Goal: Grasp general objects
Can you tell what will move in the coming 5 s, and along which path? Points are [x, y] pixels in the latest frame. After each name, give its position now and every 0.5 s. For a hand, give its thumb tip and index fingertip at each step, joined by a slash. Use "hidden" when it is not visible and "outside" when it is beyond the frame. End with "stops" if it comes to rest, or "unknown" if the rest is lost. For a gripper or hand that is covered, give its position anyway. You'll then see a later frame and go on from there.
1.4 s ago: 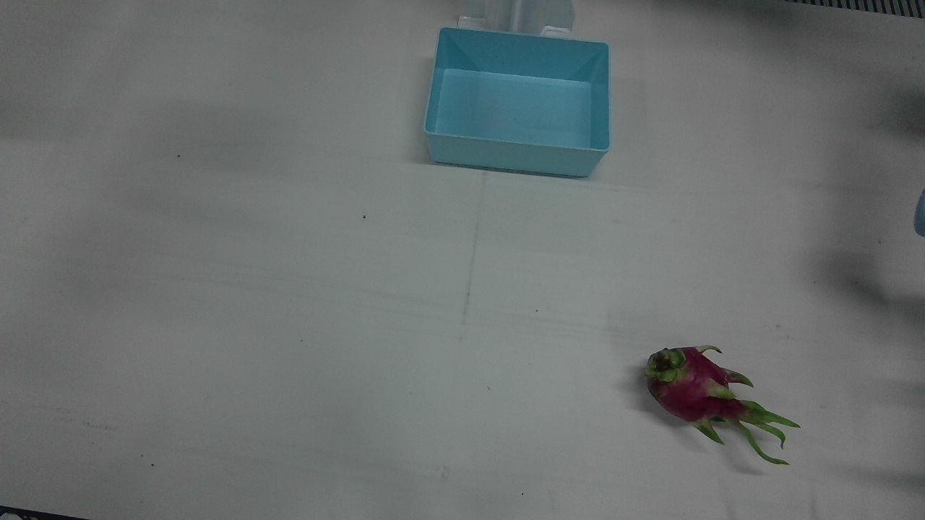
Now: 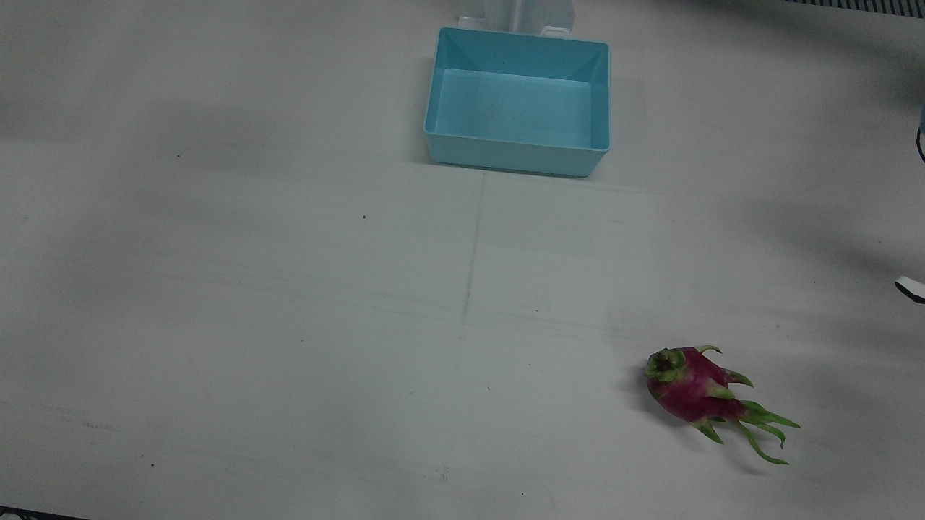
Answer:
five-fingered robot hand: [896, 280]/[916, 412] [820, 287]/[836, 420] [771, 299]/[782, 428] [742, 314]/[747, 436] [713, 329]/[711, 445] [687, 323]/[682, 433] [673, 319]/[667, 428] [674, 324]/[670, 438] [675, 329]/[672, 445] [674, 332]/[671, 446] [674, 331]/[682, 438]

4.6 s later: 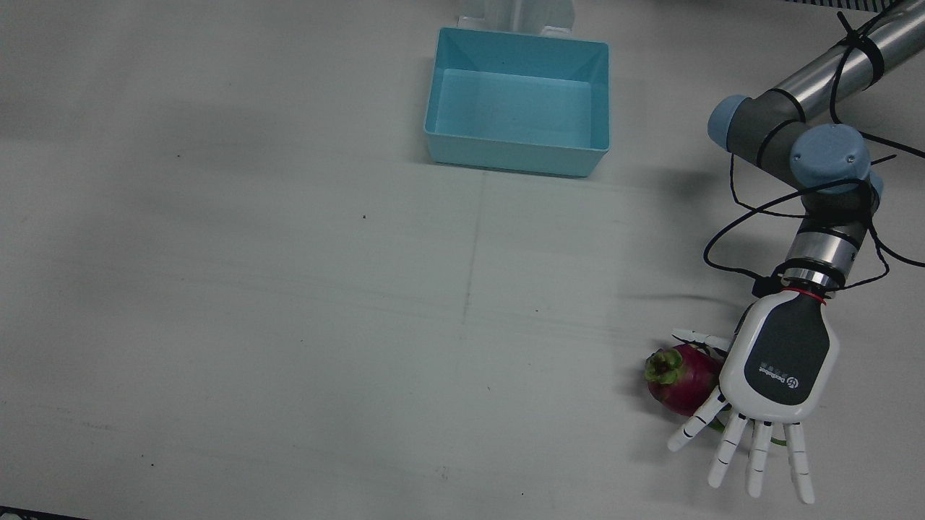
pink dragon fruit: [698, 387] [701, 383] [704, 379] [665, 303] [606, 184] [559, 71] [529, 39] hidden hidden hidden hidden
five-fingered robot hand: [673, 332]/[671, 446] [674, 331]/[685, 436] [675, 330]/[700, 426] [642, 253]/[650, 344] [598, 134]/[572, 219] [568, 25]/[517, 101] [540, 7]/[489, 68] [507, 0]/[461, 41] [471, 0]/[434, 17] [487, 9]/[434, 61] [503, 18]/[435, 105]

